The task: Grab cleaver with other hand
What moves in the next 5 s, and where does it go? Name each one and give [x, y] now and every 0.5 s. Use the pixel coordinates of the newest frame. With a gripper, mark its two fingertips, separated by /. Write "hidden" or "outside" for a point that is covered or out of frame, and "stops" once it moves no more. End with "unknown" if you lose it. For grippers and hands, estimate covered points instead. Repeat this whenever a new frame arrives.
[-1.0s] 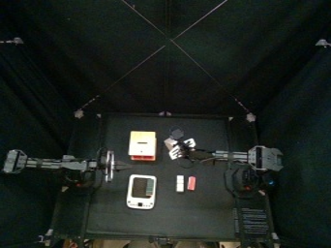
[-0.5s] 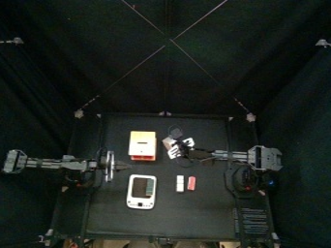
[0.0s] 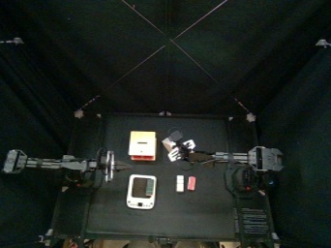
cleaver with black handle: [174, 147] [174, 147] [176, 148] [177, 150] [172, 160] [167, 165] [162, 167] [156, 169] [154, 171] [153, 172] [152, 174]
left gripper: [132, 165]/[132, 167] [132, 165]/[132, 167] [132, 165]/[132, 167] [132, 165]/[132, 167] [132, 165]/[132, 167] [133, 165]/[133, 171] [138, 164]/[137, 175] [141, 164]/[139, 175] [142, 165]/[140, 175] [143, 168]/[142, 174] [143, 171]/[143, 174]
right gripper: [180, 146]/[176, 149] [179, 148]/[177, 150] [180, 151]/[178, 152] [182, 153]/[179, 155] [176, 160]/[175, 162] [172, 164]/[171, 167] [168, 167]/[167, 169] [162, 170]/[162, 172] [161, 171]/[160, 174] [161, 171]/[161, 176] [162, 171]/[161, 178]

